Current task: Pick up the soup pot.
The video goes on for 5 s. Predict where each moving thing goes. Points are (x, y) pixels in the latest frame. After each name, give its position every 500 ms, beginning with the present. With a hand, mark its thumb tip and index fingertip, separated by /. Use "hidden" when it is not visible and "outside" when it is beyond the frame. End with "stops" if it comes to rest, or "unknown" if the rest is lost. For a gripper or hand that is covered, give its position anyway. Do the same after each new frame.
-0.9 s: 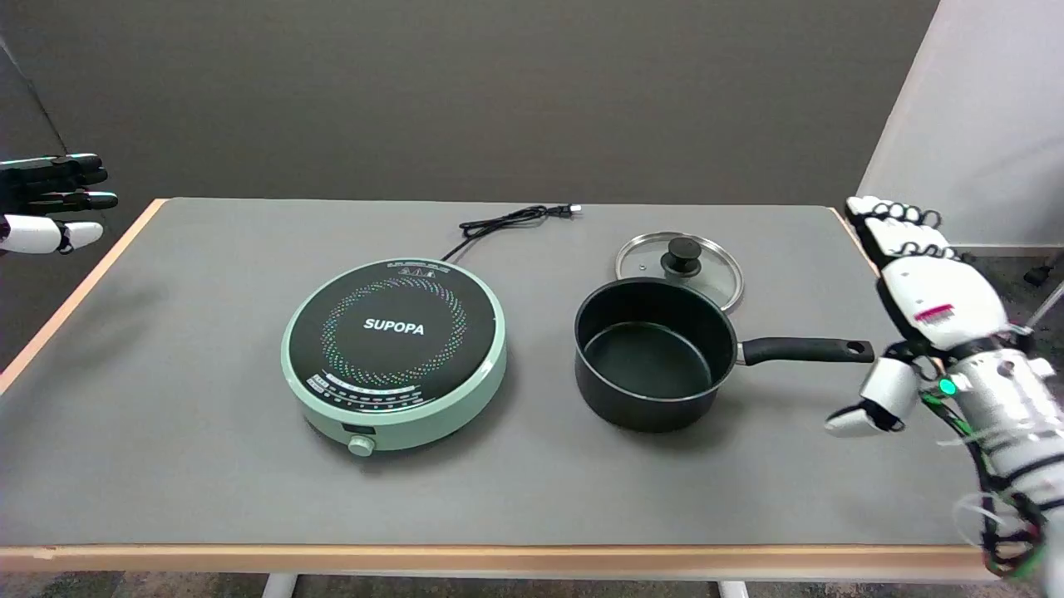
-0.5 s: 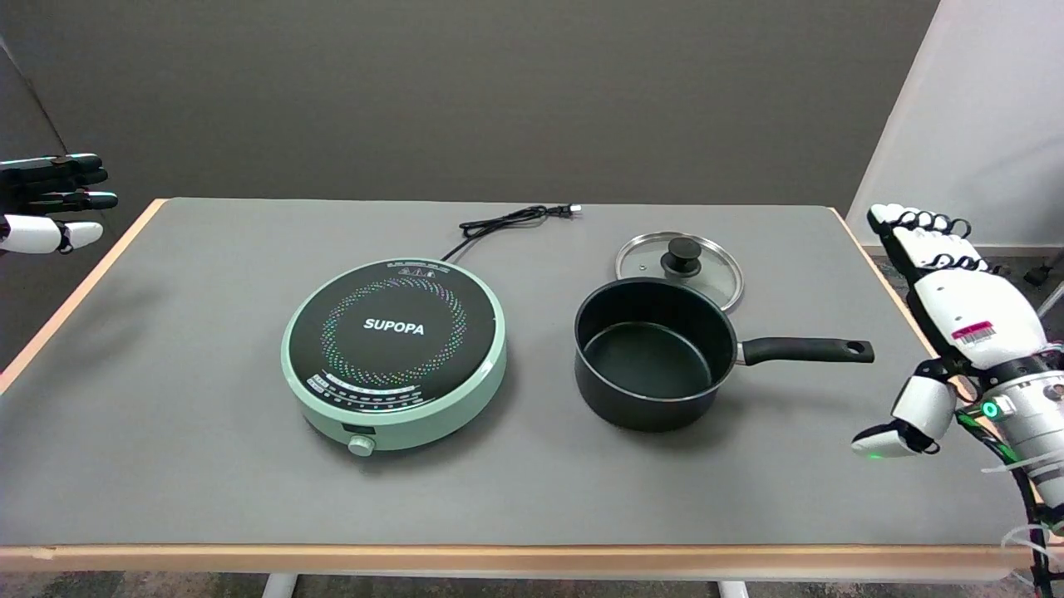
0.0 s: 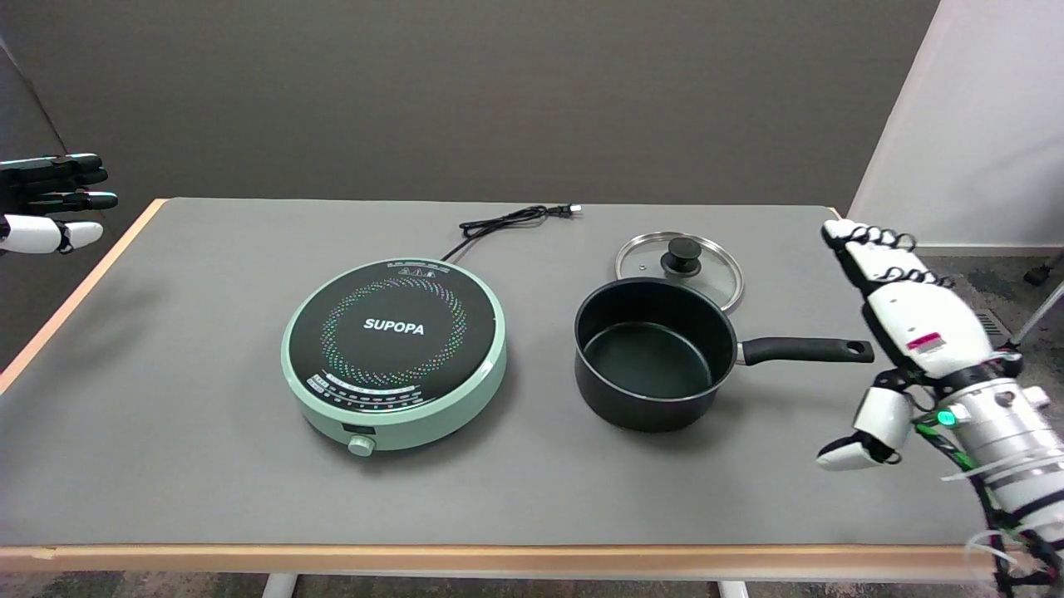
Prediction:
right robot hand: (820, 460)/(825, 226) (771, 462)/(783, 259) (754, 431)/(776, 225) (740, 409)/(778, 184) (735, 419)/(793, 184) (740, 425)/(801, 203) (735, 427)/(788, 225) (731, 430)/(776, 247) (733, 433)/(770, 262) (737, 435)/(768, 275) (742, 437)/(765, 287)

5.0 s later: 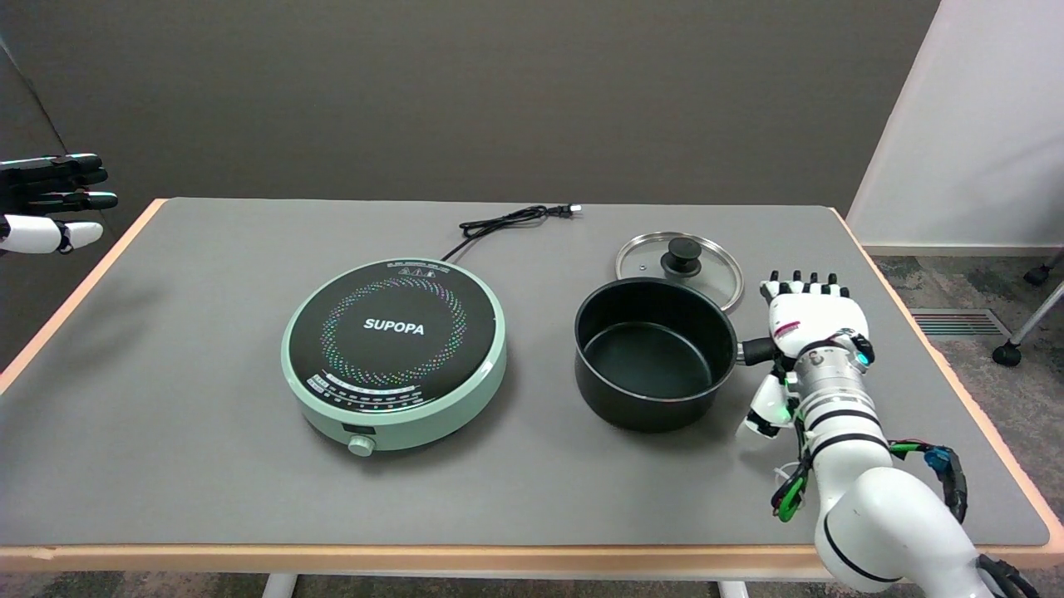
black soup pot with handle: (672, 354) (672, 354) (672, 354) (672, 354) (672, 354) (672, 354) (670, 351) (668, 348) (664, 342) (652, 326) (632, 299)
right robot hand: (742, 437)/(765, 287) (737, 438)/(754, 288) (737, 429)/(748, 296) (736, 415)/(751, 319) (732, 410)/(752, 331) (729, 411)/(749, 338) (732, 406)/(750, 345) (737, 399)/(752, 353) (740, 391)/(751, 355) (731, 376)/(741, 337) (715, 351)/(723, 308)

